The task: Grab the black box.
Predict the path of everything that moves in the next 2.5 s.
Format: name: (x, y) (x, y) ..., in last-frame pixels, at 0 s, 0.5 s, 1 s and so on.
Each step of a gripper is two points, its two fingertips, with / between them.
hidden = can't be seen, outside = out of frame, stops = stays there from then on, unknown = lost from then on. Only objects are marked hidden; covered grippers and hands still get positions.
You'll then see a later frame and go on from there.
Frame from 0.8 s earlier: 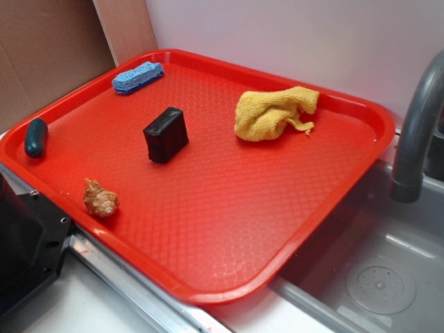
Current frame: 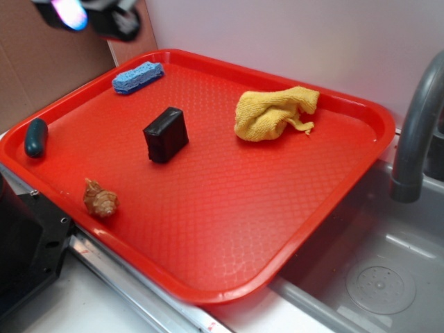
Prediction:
black box: (166, 135) (166, 135) (166, 135) (166, 135) (166, 135) (144, 101)
robot's right gripper: (84, 36)/(126, 43) (133, 93)/(176, 98) (134, 106)/(174, 113) (146, 137)/(186, 145) (159, 150)/(194, 160) (130, 95)/(154, 101)

